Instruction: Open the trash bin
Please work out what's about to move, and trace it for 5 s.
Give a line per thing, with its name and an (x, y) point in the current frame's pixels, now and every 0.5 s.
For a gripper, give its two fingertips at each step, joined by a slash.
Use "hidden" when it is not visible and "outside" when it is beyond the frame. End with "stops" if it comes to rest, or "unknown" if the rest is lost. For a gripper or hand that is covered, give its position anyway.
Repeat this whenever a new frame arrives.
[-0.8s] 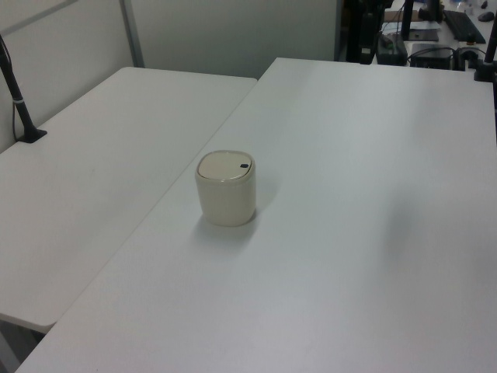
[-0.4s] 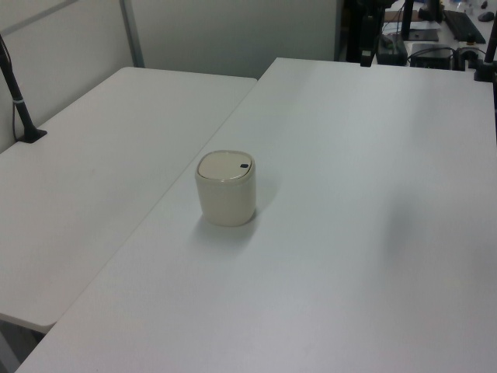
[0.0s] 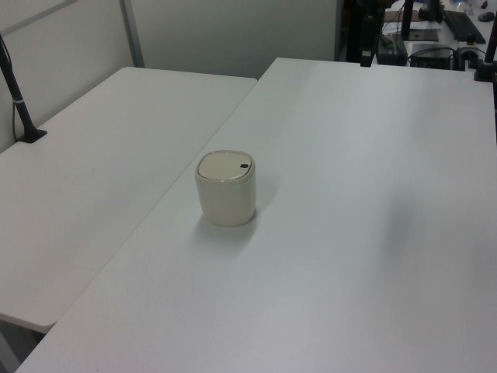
gripper: (373, 52)/(366, 66) (373, 52)/(366, 67) (373, 53)/(366, 68) (358, 67)/(357, 78) (303, 95)/(303, 96) (263, 118)/(262, 118) (242, 146)/(242, 146) (239, 165)/(239, 165) (234, 156)/(234, 156) (274, 96)/(266, 97) (359, 53)/(332, 61)

